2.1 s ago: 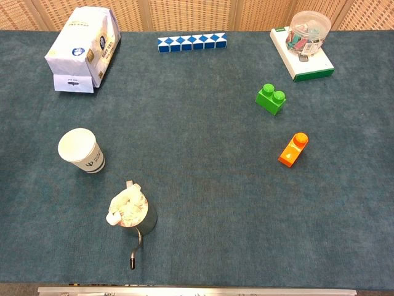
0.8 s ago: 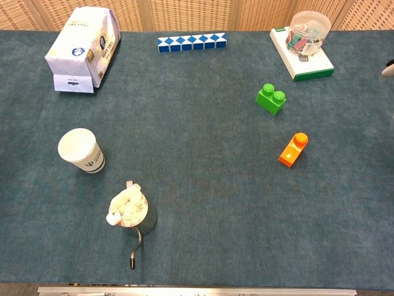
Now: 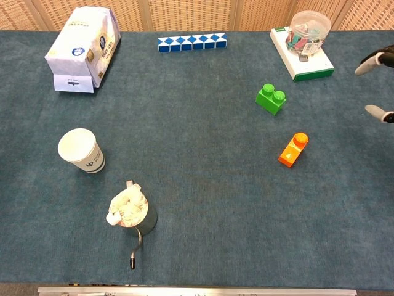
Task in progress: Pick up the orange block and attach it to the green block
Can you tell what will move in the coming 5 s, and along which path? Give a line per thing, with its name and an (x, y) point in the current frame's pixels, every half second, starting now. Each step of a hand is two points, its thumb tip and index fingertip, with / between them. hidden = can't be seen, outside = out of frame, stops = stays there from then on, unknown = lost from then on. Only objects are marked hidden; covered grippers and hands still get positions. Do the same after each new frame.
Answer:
orange block: (293, 149) (293, 149) (293, 149) (293, 149) (293, 149) (293, 149) (293, 149) (293, 150) (294, 148) (306, 114) (313, 86)
five-fingered robot hand: (366, 108)/(356, 73) (337, 118)/(322, 89) (338, 136)/(319, 114) (327, 142)/(308, 122) (318, 146)/(299, 128) (312, 149)/(294, 131) (307, 152)/(289, 135) (304, 153)/(289, 138) (304, 151)/(292, 137) (316, 118)/(305, 102) (323, 91)/(313, 73)

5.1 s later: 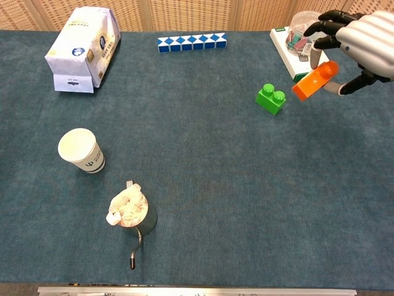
orange block: (315, 81) (302, 77) (288, 82) (282, 88) (279, 93) (277, 95) (278, 97) stops
five-fingered robot hand: (324, 86)/(314, 67) (310, 82)/(300, 65) (296, 86)/(287, 72) (290, 91)/(281, 78) (287, 96)/(278, 83) (285, 98)/(275, 85) (285, 100)/(276, 87) (285, 100)/(276, 88) (285, 100)/(270, 81) (290, 95)/(265, 63) (336, 79)/(320, 25)

